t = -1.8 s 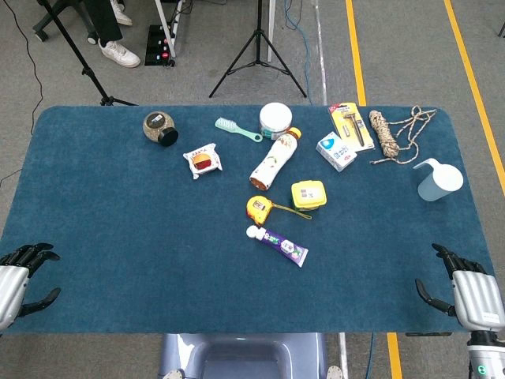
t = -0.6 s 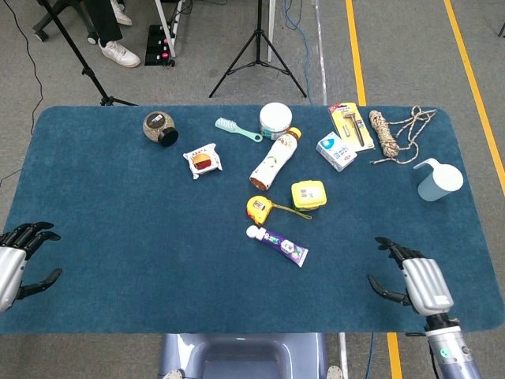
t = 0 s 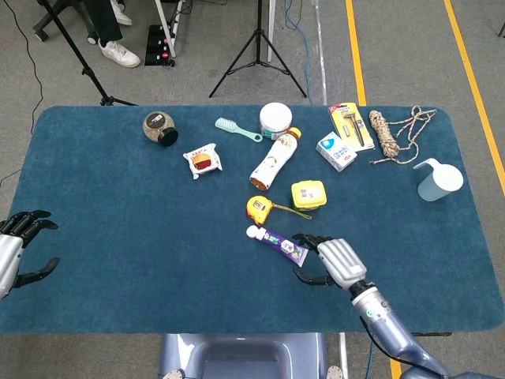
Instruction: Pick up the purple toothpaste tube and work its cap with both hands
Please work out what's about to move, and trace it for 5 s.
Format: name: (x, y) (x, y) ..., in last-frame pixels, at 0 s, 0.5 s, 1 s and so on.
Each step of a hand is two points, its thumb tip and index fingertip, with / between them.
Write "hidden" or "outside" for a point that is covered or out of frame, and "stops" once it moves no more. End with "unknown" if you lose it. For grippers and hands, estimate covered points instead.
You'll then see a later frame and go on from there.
purple toothpaste tube: (279, 246) (279, 246) (279, 246) (279, 246) (278, 247) (271, 255) (270, 273) (270, 274) (270, 273) (270, 273) (273, 267)
left robot hand: (59, 258)/(58, 227) (58, 260)/(58, 230) (54, 262)/(53, 233) (48, 264)/(47, 235) (41, 265)/(40, 236) (38, 265)/(37, 237) (41, 266)/(40, 238) (44, 266)/(44, 238) (46, 267)/(45, 239) (39, 269)/(38, 240) (34, 270)/(33, 241)
right robot hand: (294, 268)/(292, 237) (281, 264)/(284, 231) (276, 257)/(281, 228) (271, 252)/(276, 227) (264, 252)/(270, 230) (258, 261)/(265, 238) (263, 267)/(267, 243) (267, 272)/(271, 246) (268, 278)/(272, 251) (267, 281)/(271, 253) (272, 274)/(276, 247)

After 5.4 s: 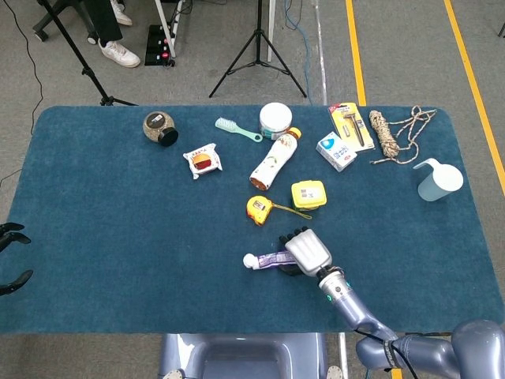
purple toothpaste tube: (276, 259) (273, 257) (275, 258) (278, 260) (274, 261) (268, 260) (261, 264) (259, 263) (261, 264) (261, 268) (259, 271)
left robot hand: (32, 271)/(31, 242) (30, 272)/(28, 242) (26, 273)/(24, 244) (25, 274)/(23, 244) (29, 274)/(28, 245) (53, 271)/(55, 242) (106, 271)/(110, 240) (165, 269)/(168, 233) (209, 267)/(210, 229) (229, 266)/(229, 229) (234, 263)/(231, 229)
right robot hand: (279, 265)/(281, 240) (271, 271)/(273, 246) (272, 267)/(274, 245) (275, 266)/(275, 245) (272, 265)/(273, 246) (265, 265)/(269, 248) (259, 269)/(264, 254) (257, 268)/(263, 254) (259, 268)/(266, 256) (258, 273)/(266, 260) (255, 277)/(263, 264)

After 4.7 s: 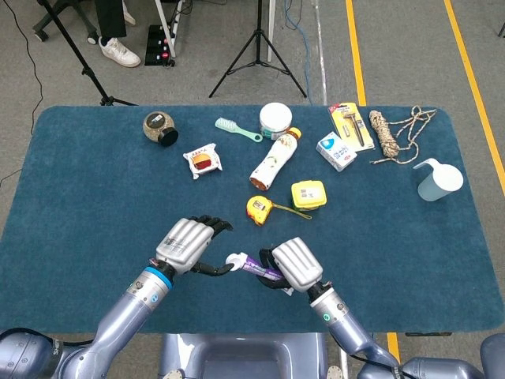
purple toothpaste tube: (260, 270) (258, 272) (260, 271) (262, 270) (261, 269) (254, 266) (252, 264) (255, 262) (258, 257) (259, 252) (260, 250)
left robot hand: (234, 265)/(232, 229) (234, 261)/(230, 228) (230, 254)/(226, 221) (231, 251)/(227, 219) (233, 242)/(232, 216) (238, 228)/(243, 212) (251, 223)/(261, 209) (255, 215)/(270, 203) (252, 212)/(271, 201) (247, 207)/(267, 199) (247, 206)/(269, 200)
right robot hand: (256, 276)/(264, 262) (254, 278)/(263, 265) (255, 278)/(264, 265) (256, 276)/(266, 263) (254, 274)/(264, 261) (247, 271)/(259, 258) (242, 267)/(253, 253) (241, 264)/(253, 250) (242, 257)/(256, 245) (244, 253)/(258, 240) (244, 251)/(259, 238)

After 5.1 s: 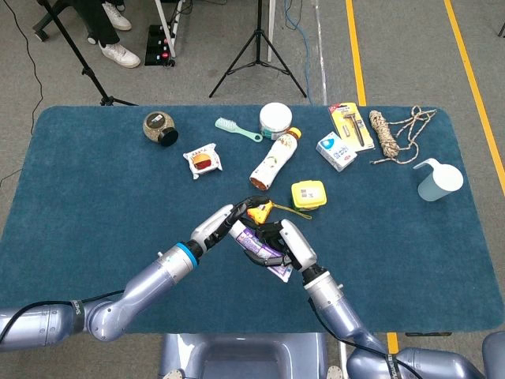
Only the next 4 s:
purple toothpaste tube: (260, 249) (260, 249) (267, 253) (281, 257) (285, 257) (262, 253) stops
left robot hand: (247, 206)/(269, 200) (249, 219)/(260, 190) (210, 203)/(223, 174) (178, 203)/(193, 177) (149, 213)/(159, 182) (129, 209)/(139, 178) (114, 216)/(119, 188) (89, 241)/(73, 211) (77, 269)/(58, 238)
right robot hand: (245, 250)/(259, 238) (247, 250)/(260, 238) (254, 254)/(267, 242) (268, 259)/(279, 246) (275, 262)/(282, 247) (268, 253)/(267, 215) (297, 243)/(294, 209) (353, 232)/(361, 212) (408, 252)/(419, 235)

